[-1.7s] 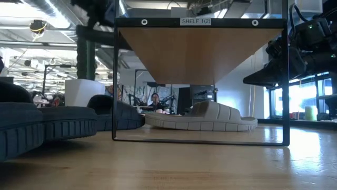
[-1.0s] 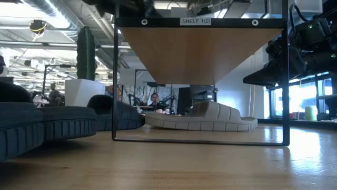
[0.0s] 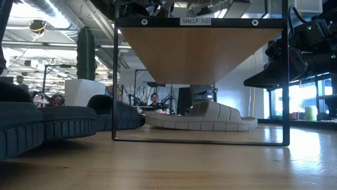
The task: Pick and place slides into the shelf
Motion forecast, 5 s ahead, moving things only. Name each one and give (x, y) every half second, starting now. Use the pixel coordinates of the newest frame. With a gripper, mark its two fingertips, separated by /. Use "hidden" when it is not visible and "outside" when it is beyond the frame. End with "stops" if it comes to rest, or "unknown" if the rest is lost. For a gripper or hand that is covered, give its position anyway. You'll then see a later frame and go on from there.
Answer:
robot's left gripper: (188, 44)/(188, 44) (191, 54)/(191, 54) (188, 57)/(189, 55) (189, 56)/(190, 54) (189, 57)/(190, 55) (187, 60)/(190, 53) (184, 62)/(188, 55) (163, 55)/(166, 49) (122, 35)/(121, 31) (107, 69)/(100, 72) (111, 88)/(102, 96)

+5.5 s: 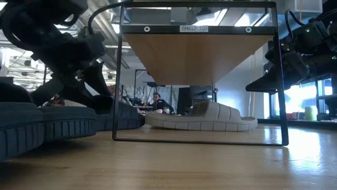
black slide sandal: (99, 115) (95, 110) (90, 104) (85, 90) (86, 56) (113, 17) (133, 32) (154, 47) (166, 56) (170, 57) hidden
robot's left gripper: (111, 98)/(103, 108) (110, 99)/(103, 109) (108, 102)/(106, 104) (112, 80)/(111, 80) (105, 51)/(105, 51) (130, 15)/(130, 15) outside (169, 13)/(169, 13) (184, 37)/(184, 38) (191, 35)/(191, 35) (195, 40)/(195, 40)

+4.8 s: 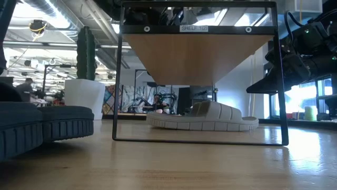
robot's left gripper: (193, 39)/(193, 39) (195, 44)/(195, 44) (197, 44)/(196, 46) (197, 44)/(196, 45) (197, 45)/(195, 46) (197, 45)/(193, 52) (196, 49)/(192, 56) (194, 53)/(189, 61) (195, 51)/(190, 58) (191, 50)/(185, 56) (188, 50)/(183, 57)

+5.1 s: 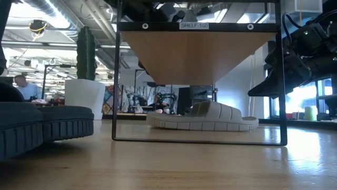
robot's left gripper: (188, 50)/(182, 57) (181, 47)/(175, 53) (160, 42)/(152, 45) (144, 52)/(134, 54) (147, 59)/(138, 62) (153, 56)/(145, 61) (149, 58)/(141, 62) (130, 27)/(124, 29) (116, 2)/outside (84, 12)/outside (27, 57)/(23, 47)

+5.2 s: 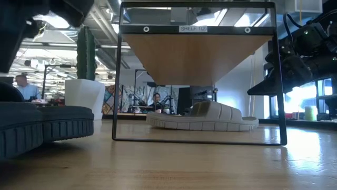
black slide sandal: (32, 117) (31, 114) (22, 117) (12, 118) (12, 118) (10, 117) (5, 117) hidden hidden hidden hidden
robot's left gripper: (5, 71)/(3, 64) outside outside outside outside outside outside outside outside outside outside

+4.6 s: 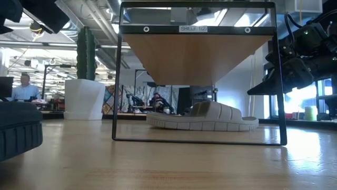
black slide sandal: hidden hidden hidden hidden hidden hidden (22, 58) (18, 23) hidden hidden hidden

